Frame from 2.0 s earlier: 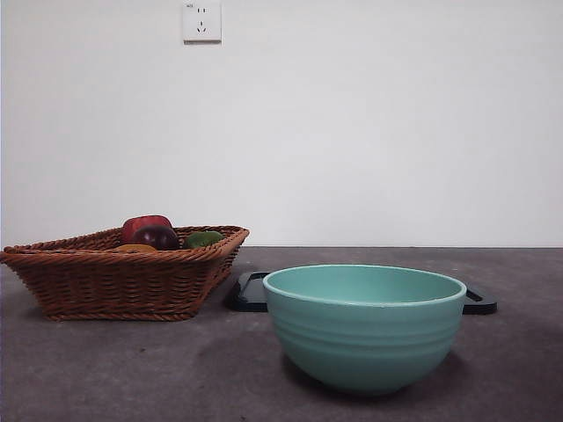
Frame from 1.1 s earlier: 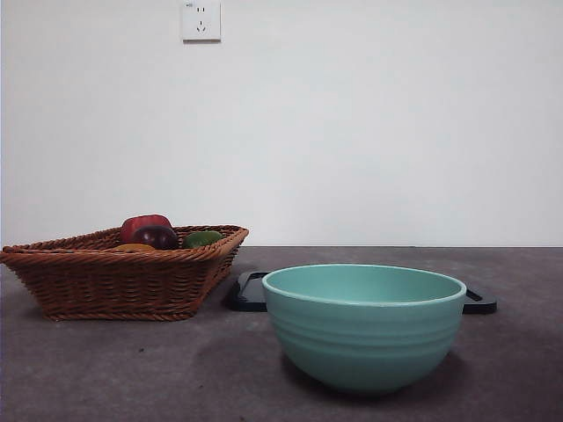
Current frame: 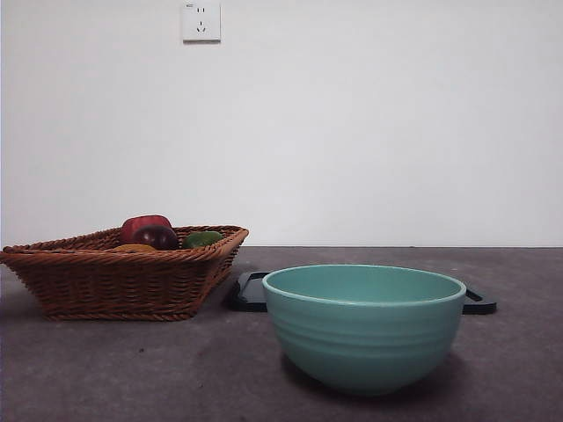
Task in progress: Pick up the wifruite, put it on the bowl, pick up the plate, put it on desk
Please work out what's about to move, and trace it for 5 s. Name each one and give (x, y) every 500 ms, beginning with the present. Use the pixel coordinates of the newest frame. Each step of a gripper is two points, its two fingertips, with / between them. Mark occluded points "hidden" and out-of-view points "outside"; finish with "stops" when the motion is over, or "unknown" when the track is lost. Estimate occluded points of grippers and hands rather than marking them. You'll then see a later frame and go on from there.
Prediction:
left gripper: outside outside outside outside outside outside outside outside outside (8, 169)/(113, 108) (57, 206)/(152, 194)

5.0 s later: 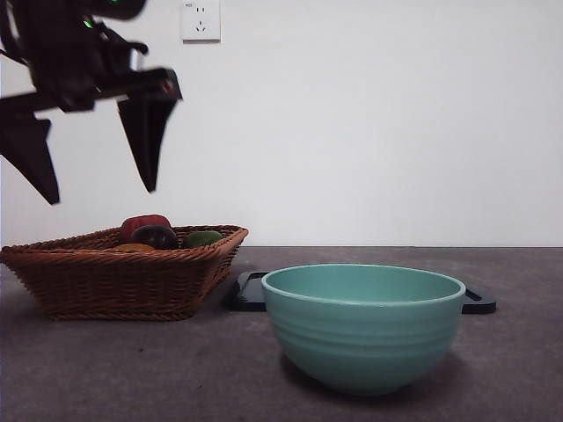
orange fruit: (134, 268) (134, 268) (134, 268) (129, 243) (153, 118) (247, 41) (336, 192) (355, 300) (360, 318) (366, 324) (366, 324)
left gripper: (55, 204)/(151, 192) (96, 246)/(178, 246) (99, 268)/(167, 268) (102, 244)/(160, 248) (116, 113)/(189, 120) (201, 43)/(290, 35) (296, 191)/(384, 197) (318, 294)/(401, 307) (321, 286)/(416, 293) (322, 230)/(450, 225) outside

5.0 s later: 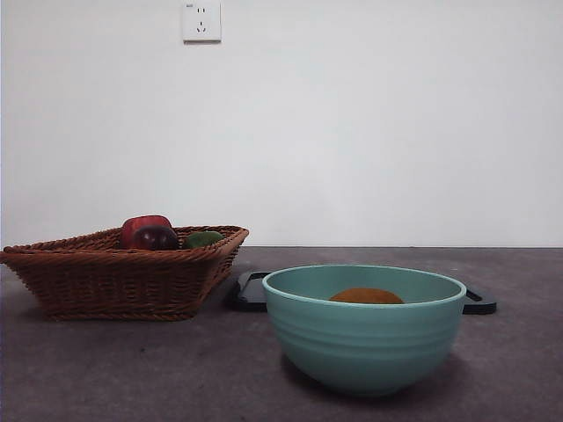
orange fruit: (366, 324) (366, 324) (366, 324) (366, 324) (366, 324) (366, 324) (366, 324) (370, 324) hidden hidden (347, 246)
teal bowl: (364, 327) (364, 327) (364, 327) (364, 327) (364, 327) (364, 327) (364, 327) (374, 328) (359, 252) (339, 222) (346, 249)
right gripper: outside outside outside outside outside (399, 207)/(509, 253) (409, 278)/(521, 305) (440, 319)/(470, 323) (426, 238)/(435, 239) (390, 210)/(397, 212) (387, 239)/(401, 241)

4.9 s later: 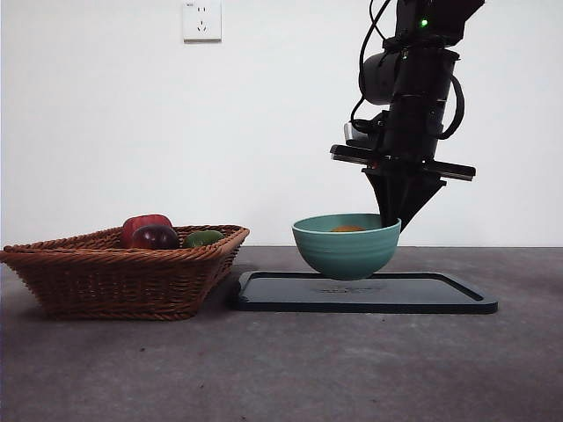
teal bowl: (347, 245) (344, 261) (343, 267) stops
left gripper: outside outside outside outside outside outside outside (105, 108)/(232, 36) (237, 169)/(356, 139) (291, 186)/(381, 171) (310, 238)/(392, 234)
right gripper: (390, 237)/(396, 238) (374, 247)/(419, 251) (397, 105)/(471, 113) outside outside outside outside outside outside outside outside

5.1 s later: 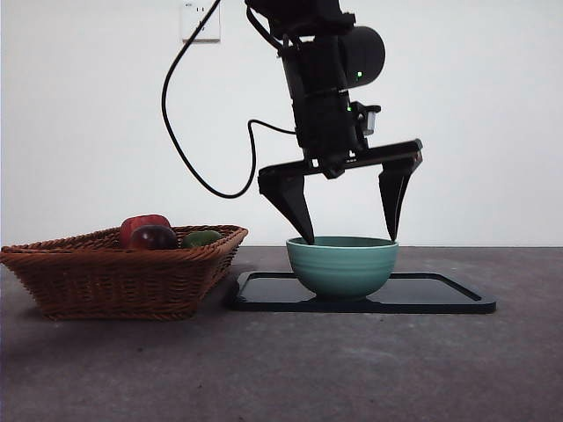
orange fruit: hidden hidden hidden (342, 251) (339, 161) (263, 77) (154, 74) (133, 192) (131, 248) (138, 264) (142, 269)
left gripper: (311, 245)/(393, 242) (314, 249)/(390, 249) (317, 263)/(376, 265) (318, 256)/(369, 260) (315, 163)/(367, 162) (236, 74)/(293, 81) (123, 67)/(186, 85) (105, 188)/(165, 201) (105, 244)/(164, 255) (100, 249)/(167, 257) (85, 166)/(160, 167)

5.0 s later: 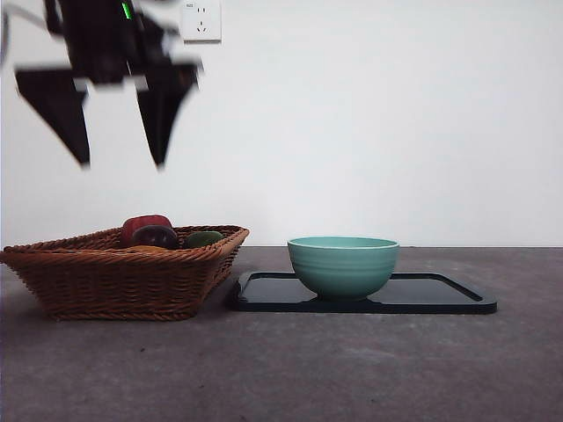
teal bowl: (343, 267) (343, 267) (343, 267) (343, 267) (343, 267) (343, 267) (343, 267) (358, 201) (385, 213) (378, 279) (370, 321)
right gripper: outside outside outside outside (364, 118)/(464, 152) (355, 171)/(432, 193) (378, 240)/(405, 248) (408, 193)/(415, 194) (443, 200)/(453, 201) (435, 273)/(446, 273) (430, 312)/(440, 312)

